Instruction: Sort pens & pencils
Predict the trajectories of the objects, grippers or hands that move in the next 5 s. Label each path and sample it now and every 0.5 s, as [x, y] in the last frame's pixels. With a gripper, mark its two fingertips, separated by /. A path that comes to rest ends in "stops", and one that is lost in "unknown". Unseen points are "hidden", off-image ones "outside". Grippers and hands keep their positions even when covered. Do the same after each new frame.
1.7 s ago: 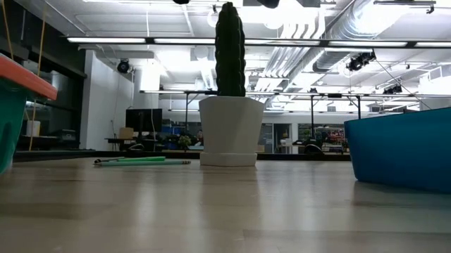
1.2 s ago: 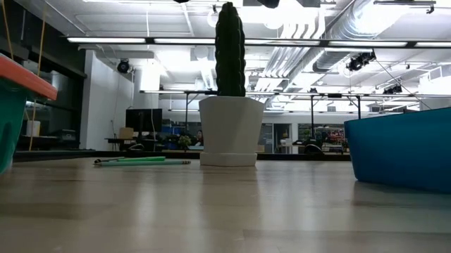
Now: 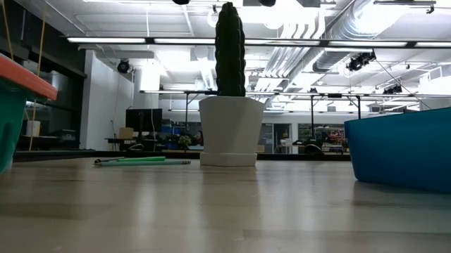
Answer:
robot's left gripper: outside outside outside outside outside outside outside [33, 37]/[20, 19] [112, 105]/[110, 101] [135, 141]/[135, 140] [140, 156]/[140, 155]

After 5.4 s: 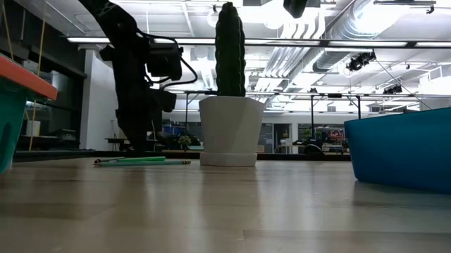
teal pencil: [142, 163] [142, 164] [141, 165] [140, 166] [139, 167] [139, 167] [139, 167] [139, 167] [138, 167] [138, 167] [137, 150]
robot's left gripper: [141, 155]/[142, 155] [141, 155]/[142, 155] [135, 163]/[136, 163] [141, 158]/[140, 156] [130, 156]/[127, 155] [124, 158]/[119, 157] [124, 159]/[120, 159] [112, 171]/[107, 171] [112, 172]/[109, 173] [109, 168]/[109, 168] [110, 153]/[110, 153]

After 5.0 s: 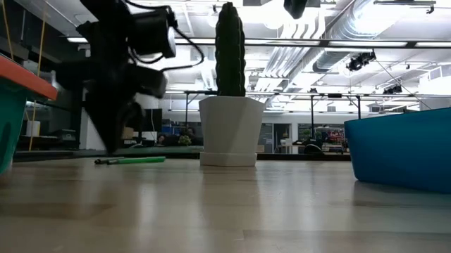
teal pencil: [137, 150] [140, 91] hidden hidden hidden [34, 183] [37, 185] stops
robot's left gripper: [110, 153]/[110, 153] [123, 97]/[122, 97] [82, 43]/[81, 42] outside outside outside outside [106, 68]/[106, 67] [127, 107]/[128, 106] [140, 130]/[142, 129] [133, 137]/[136, 136]
robot's right gripper: outside outside outside outside outside outside outside outside outside outside outside/[261, 13]

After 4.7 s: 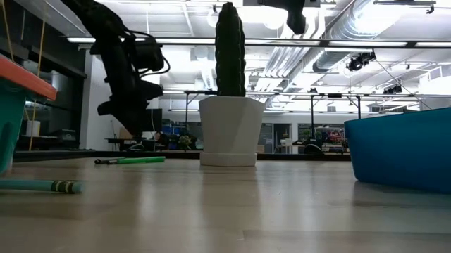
robot's left gripper: [137, 136]/[140, 135] [126, 138]/[129, 138] [123, 150]/[126, 150] [121, 151]/[124, 152] [123, 151]/[125, 151] [127, 151]/[130, 151] [130, 151]/[133, 151] [127, 151]/[135, 151] [126, 151]/[132, 151] [127, 151]/[132, 151] [124, 160]/[129, 160]
robot's right gripper: outside/[259, 2] outside/[262, 14] [264, 5]/[264, 19] [266, 3]/[265, 17] [266, 3]/[265, 17] [267, 3]/[266, 17] [267, 4]/[266, 17] [267, 4]/[266, 18] [268, 6]/[267, 19] stops

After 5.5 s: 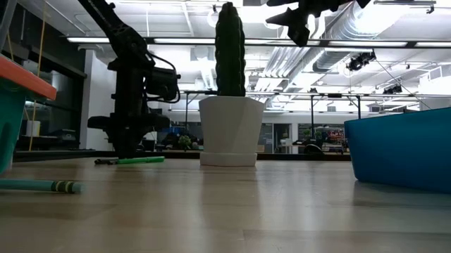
dark pencil: [132, 161] [132, 161] [133, 160] [141, 154] [150, 139] [147, 108] [138, 63] hidden hidden hidden hidden
robot's left gripper: [123, 160]/[128, 160] [122, 163]/[127, 163] [127, 161]/[129, 161] [136, 155]/[137, 155] [145, 140]/[145, 140] [149, 112]/[149, 112] [133, 66]/[133, 65] [81, 1]/outside outside outside outside
robot's right gripper: [269, 7]/[268, 21] [269, 8]/[268, 21] [269, 9]/[268, 22] [269, 9]/[268, 22] [269, 9]/[268, 22] [269, 9]/[268, 22] outside/[262, 11] outside outside stops

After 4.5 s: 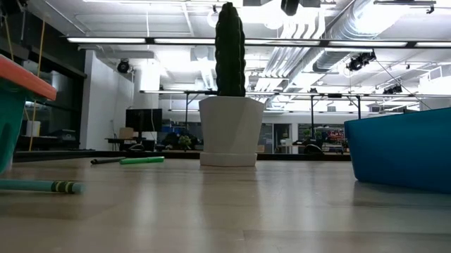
robot's left gripper: outside outside outside outside outside [109, 79]/[110, 71] [112, 103]/[117, 100] [109, 132]/[116, 131] [106, 136]/[114, 136] [109, 141]/[117, 140] [106, 150]/[114, 150]

